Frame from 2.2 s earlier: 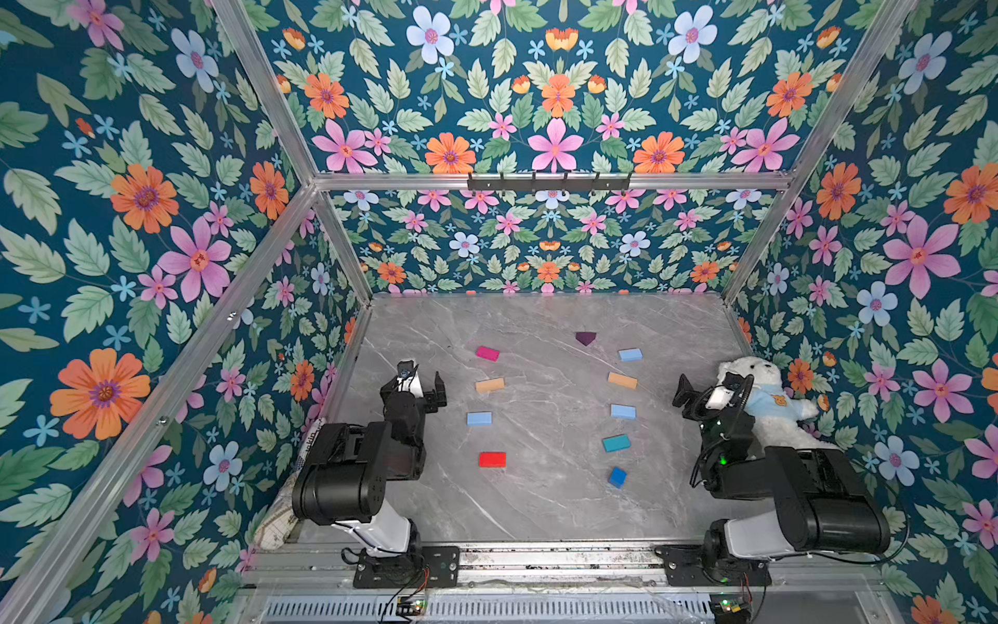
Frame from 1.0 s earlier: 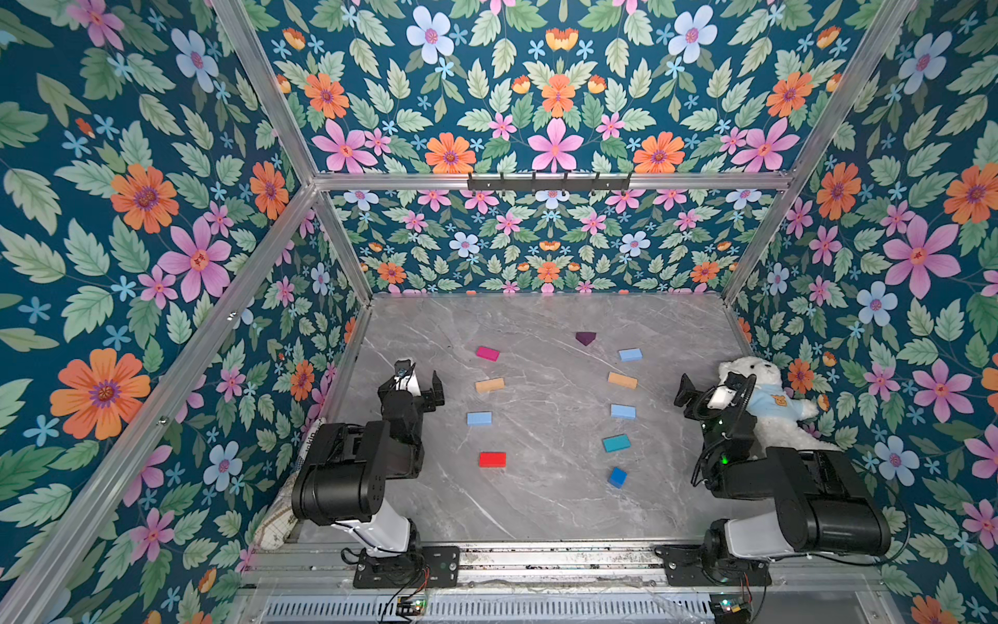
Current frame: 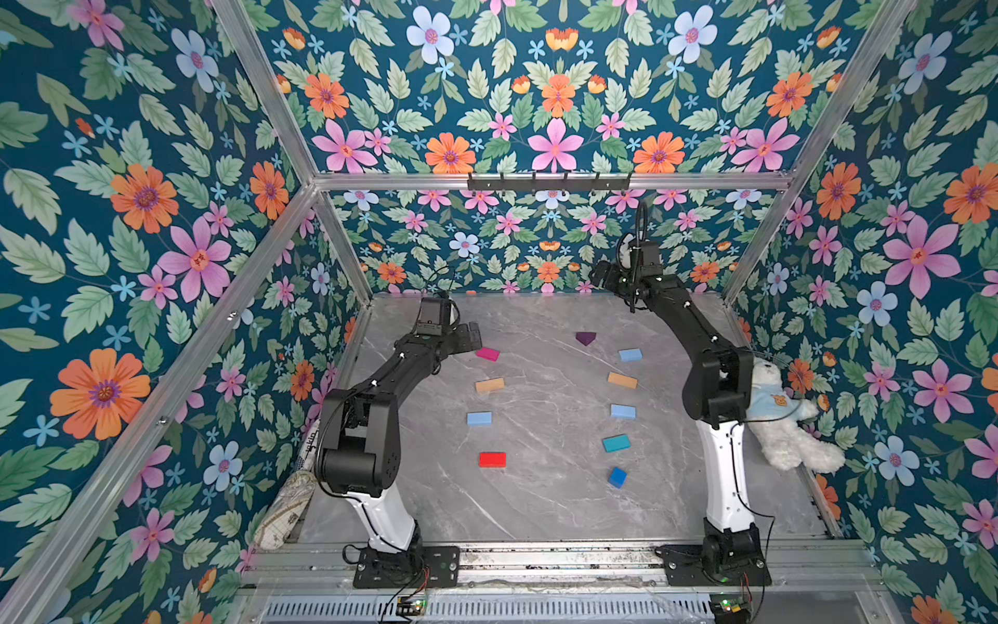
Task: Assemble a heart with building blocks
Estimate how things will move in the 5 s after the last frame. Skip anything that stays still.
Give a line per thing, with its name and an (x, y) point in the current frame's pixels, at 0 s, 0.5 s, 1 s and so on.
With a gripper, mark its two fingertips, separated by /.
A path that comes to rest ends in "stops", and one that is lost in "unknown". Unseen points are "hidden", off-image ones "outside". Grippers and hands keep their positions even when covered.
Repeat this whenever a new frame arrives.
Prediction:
dark purple triangular block: (585, 337) (585, 337) hidden hidden hidden hidden hidden hidden hidden (555, 357) (555, 357)
robot's left gripper: (445, 339)/(479, 333) (447, 353)/(481, 347) (447, 352)/(481, 346) (446, 353)/(480, 347) (445, 354)/(479, 349) (444, 358)/(479, 354) (444, 361)/(478, 356) (444, 363)/(478, 358) (445, 363)/(479, 359) (465, 357)/(499, 359) (467, 351)/(499, 357)
robot's right gripper: (590, 272)/(617, 285) (571, 334)/(601, 337) (578, 337)/(598, 337) (575, 341)/(589, 340) (565, 350)/(578, 347) (551, 362)/(561, 353) (552, 367)/(561, 357) (553, 363)/(562, 354) (550, 365)/(574, 347) (595, 332)/(628, 327) (609, 350)/(643, 346)

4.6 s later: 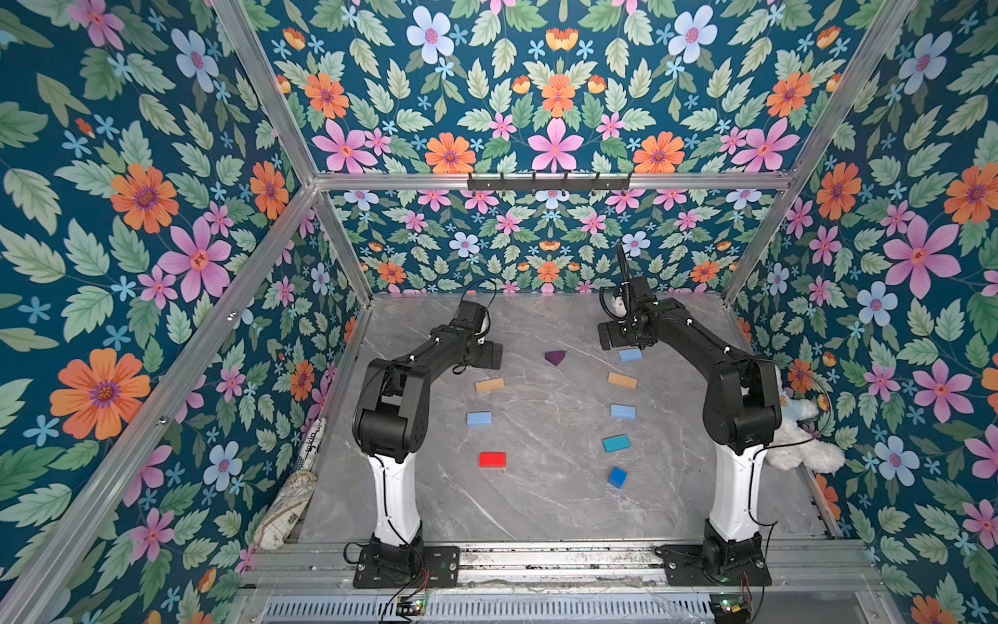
robot's left gripper: (465, 356)/(498, 359) (468, 353)/(499, 359) (474, 351)/(501, 356) (477, 355)/(497, 359) (481, 360)/(501, 365) (494, 360)/(514, 365) (511, 362)/(530, 370) (530, 364)/(547, 375) (534, 361)/(551, 372) (535, 358)/(552, 369) (529, 351)/(556, 369)
robot's right gripper: (602, 341)/(635, 337) (611, 351)/(644, 347) (613, 354)/(646, 350) (614, 358)/(647, 354) (616, 359)/(648, 355) stops

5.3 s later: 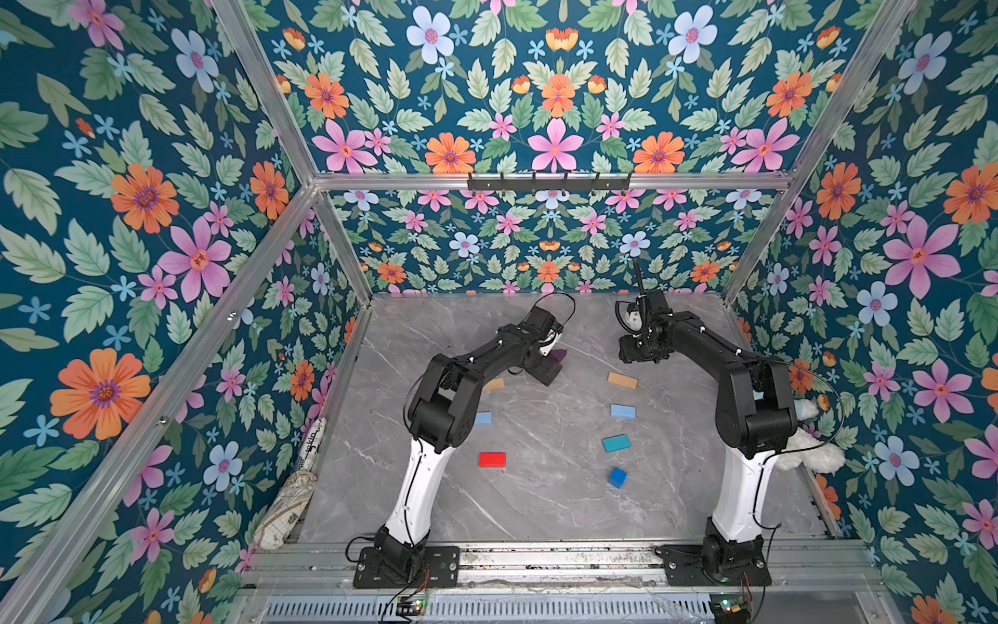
robot's left gripper: (526, 356)/(552, 375) (503, 350)/(532, 366) (489, 353)/(519, 367) (485, 354)/(515, 368) (485, 354)/(515, 367) (485, 353)/(515, 367) (484, 354)/(514, 367) (483, 356)/(513, 369) (479, 355)/(509, 369) (475, 383)/(509, 389) (469, 378)/(503, 384)
robot's right gripper: (621, 356)/(641, 354) (585, 369)/(602, 361) (572, 370)/(587, 360) (569, 372)/(584, 360) (568, 370)/(582, 358) (566, 369)/(580, 357) (566, 369)/(580, 358) (559, 375)/(583, 357) (569, 367)/(594, 348) (607, 388)/(638, 376) (609, 382)/(639, 369)

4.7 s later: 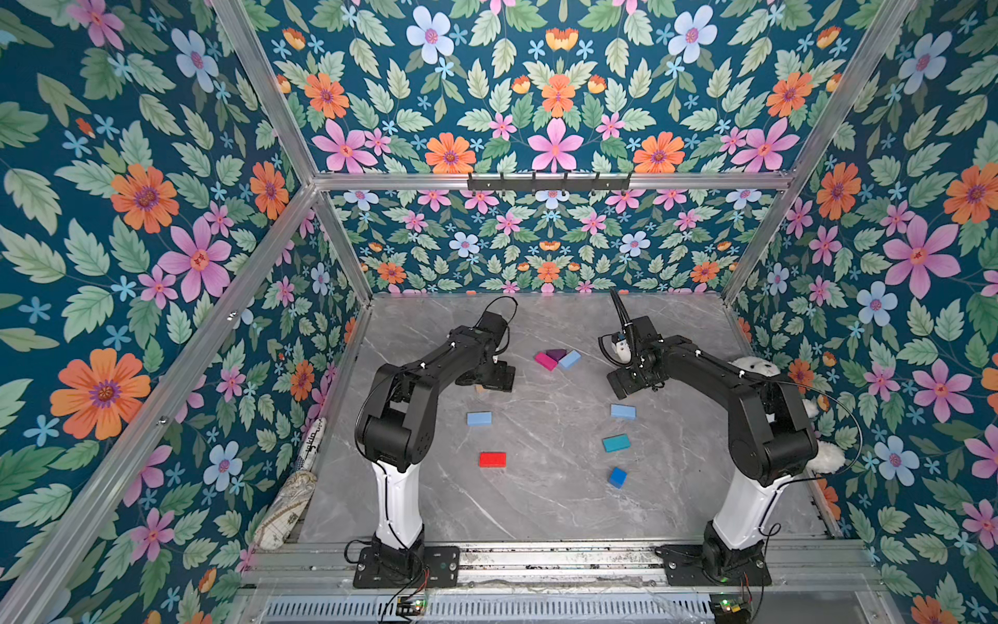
robot's left gripper: (472, 382)/(506, 387) (465, 383)/(499, 391) (469, 375)/(495, 389) (472, 381)/(495, 393) (482, 386)/(491, 391) (496, 392)/(504, 396) (508, 381)/(516, 385) (510, 380)/(517, 385) (515, 377)/(522, 383) stops
robot's right gripper: (614, 391)/(645, 378) (614, 389)/(641, 377) (619, 387)/(643, 377) (618, 388)/(640, 378) (620, 385)/(630, 380) (620, 387)/(628, 383) (597, 385)/(603, 380) stops

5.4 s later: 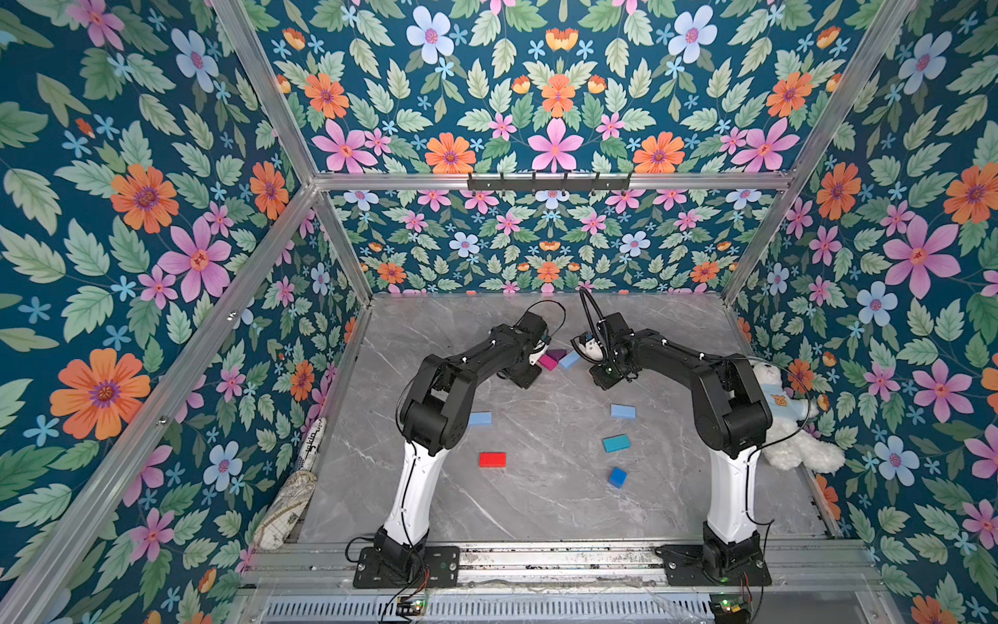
robot's left gripper: (518, 378)/(525, 383) (519, 378)/(526, 383) (519, 378)/(525, 383) (518, 377)/(525, 383) (508, 372)/(531, 391) (496, 361)/(522, 379) (491, 359)/(517, 376) (490, 360)/(516, 376) (489, 361)/(515, 377) (485, 360)/(512, 377) (459, 409)/(495, 406)
robot's right gripper: (596, 383)/(603, 378) (596, 384)/(603, 379) (596, 384)/(603, 379) (596, 384)/(603, 379) (596, 384)/(603, 379) (598, 379)/(605, 374) (593, 375)/(600, 370) (586, 372)/(592, 366) (585, 373)/(593, 367) (580, 381)/(605, 362) (618, 420)/(637, 393)

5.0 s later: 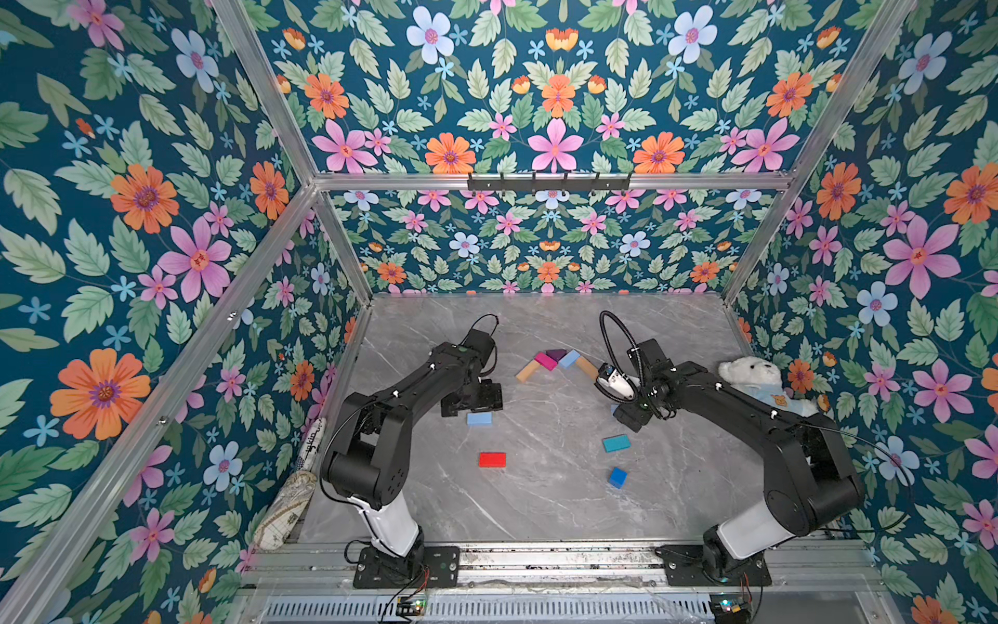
robot's left gripper: (458, 413)/(495, 408) (460, 430)/(492, 408) (468, 436)/(494, 410) (472, 434)/(489, 415) (474, 433)/(483, 425) (504, 422)/(514, 415) (546, 412)/(554, 404) (549, 400)/(556, 392) (540, 399)/(546, 391) stops
robot's right gripper: (619, 421)/(637, 394) (617, 422)/(634, 396) (616, 421)/(633, 397) (617, 423)/(628, 408) (614, 421)/(620, 414) (627, 394)/(636, 388) (625, 391)/(634, 387) (620, 395)/(629, 390) (615, 400)/(624, 395) stops

